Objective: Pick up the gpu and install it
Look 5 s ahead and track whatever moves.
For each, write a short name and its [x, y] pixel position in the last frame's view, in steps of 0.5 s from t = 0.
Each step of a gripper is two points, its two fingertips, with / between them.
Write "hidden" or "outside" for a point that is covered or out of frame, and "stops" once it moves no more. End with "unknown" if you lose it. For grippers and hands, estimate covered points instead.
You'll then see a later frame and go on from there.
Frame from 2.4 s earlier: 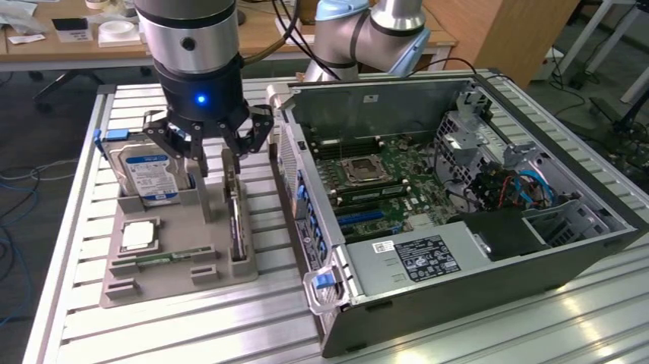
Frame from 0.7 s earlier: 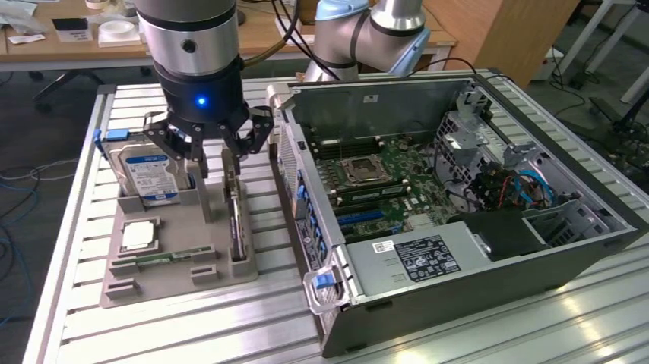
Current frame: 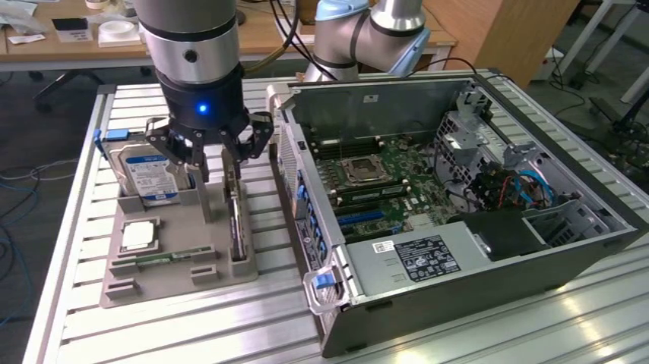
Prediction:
gripper: [236, 175]/[207, 177] [236, 176]/[207, 179] [236, 178]/[207, 180] [236, 178]/[207, 180] [237, 180]/[208, 182] [237, 184]/[209, 187] [238, 188]/[210, 190] [238, 191]/[210, 194] [238, 193]/[211, 196] [240, 197]/[212, 199] [242, 199]/[214, 201]

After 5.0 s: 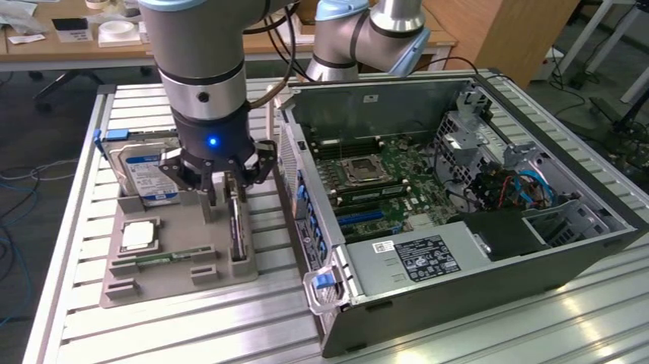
gripper: [242, 199]/[214, 201] [244, 199]/[216, 202] [244, 201]/[217, 204] [245, 204]/[217, 207] [245, 206]/[218, 209] [245, 208]/[218, 211] [245, 211]/[219, 213] [245, 212]/[219, 215] stops

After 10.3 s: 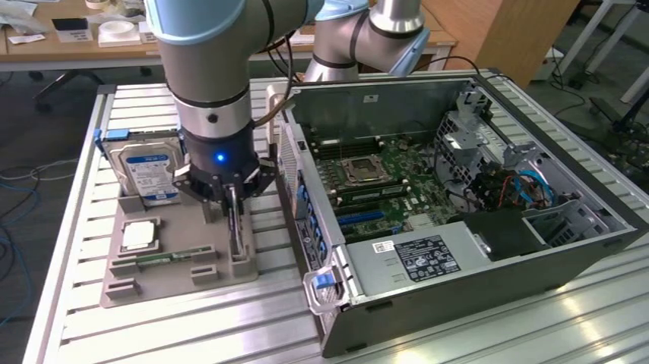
graphics card: [234, 206] [233, 200] [231, 193] [230, 187] [228, 179] [227, 172] [226, 165] [226, 163] [225, 159] [224, 151] [222, 141]
gripper: [239, 210]/[227, 211] [238, 202]/[226, 204] [237, 194]/[225, 195] [236, 185]/[223, 187] [235, 177]/[222, 179] [234, 169]/[220, 170] [233, 161]/[219, 163] [233, 158]/[219, 159] [233, 158]/[219, 159] [231, 148]/[217, 149] [230, 138]/[215, 139]

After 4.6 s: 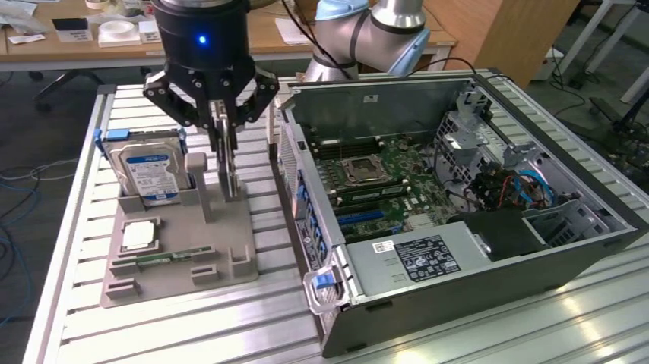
graphics card: [223, 149] [221, 139] [221, 134] [221, 131] [221, 130] [222, 129] [223, 129] [226, 129] [232, 128] [240, 127] [248, 126]
gripper: [231, 146]/[217, 147] [230, 136]/[215, 137] [229, 130]/[214, 131] [229, 130]/[214, 131] [229, 128]/[214, 129] [229, 128]/[214, 129] [229, 128]/[214, 129] [234, 128]/[219, 129] [240, 127]/[226, 128] [248, 126]/[233, 127] [255, 126]/[240, 126]

